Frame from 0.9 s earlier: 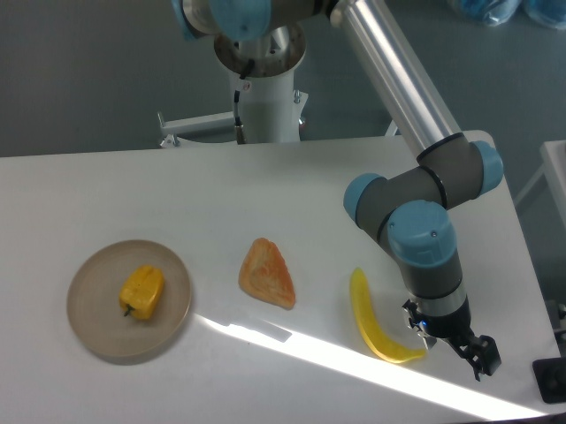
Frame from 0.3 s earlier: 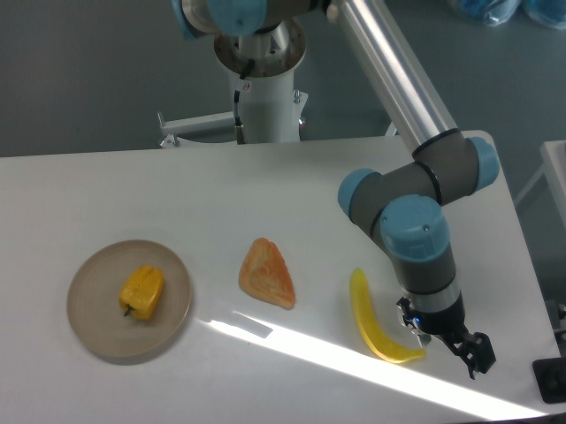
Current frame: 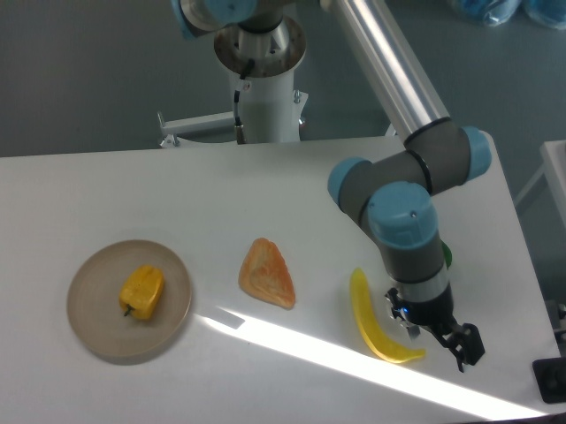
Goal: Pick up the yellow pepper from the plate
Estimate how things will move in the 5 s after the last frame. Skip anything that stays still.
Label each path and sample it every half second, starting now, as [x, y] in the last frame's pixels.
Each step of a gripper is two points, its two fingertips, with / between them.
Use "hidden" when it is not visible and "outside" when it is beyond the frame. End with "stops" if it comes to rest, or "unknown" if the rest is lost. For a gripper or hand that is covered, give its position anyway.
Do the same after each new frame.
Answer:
yellow bell pepper: [141, 292] [141, 292] [141, 292] [141, 292] [141, 292] [141, 292] [141, 292] [141, 293] [141, 294] [146, 293] [194, 281]
gripper: [468, 369]/[419, 338] [428, 339]/[379, 314] [332, 299]/[281, 282] [227, 286]/[178, 268] [189, 280]/[142, 263] [181, 292]/[138, 273] [169, 293]/[127, 273] [166, 297]/[126, 276] [159, 295]/[132, 282] [154, 294]/[135, 284] [180, 284]/[161, 274]

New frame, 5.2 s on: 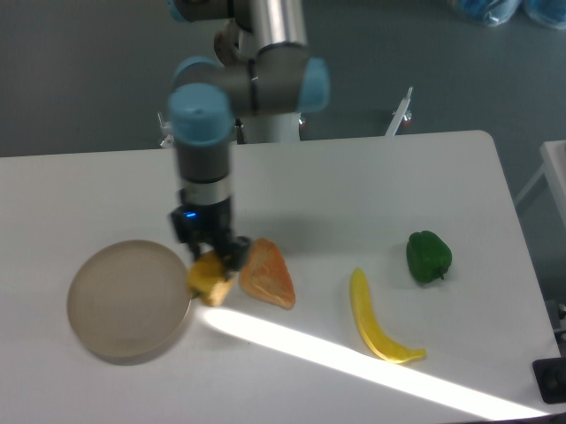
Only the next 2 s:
yellow bell pepper: [210, 277] [315, 249] [359, 241] [365, 242] [365, 245]
gripper: [216, 279]/[197, 269] [331, 246]/[312, 235] [370, 241]/[351, 230] [374, 242]/[355, 230] [377, 246]/[357, 235]

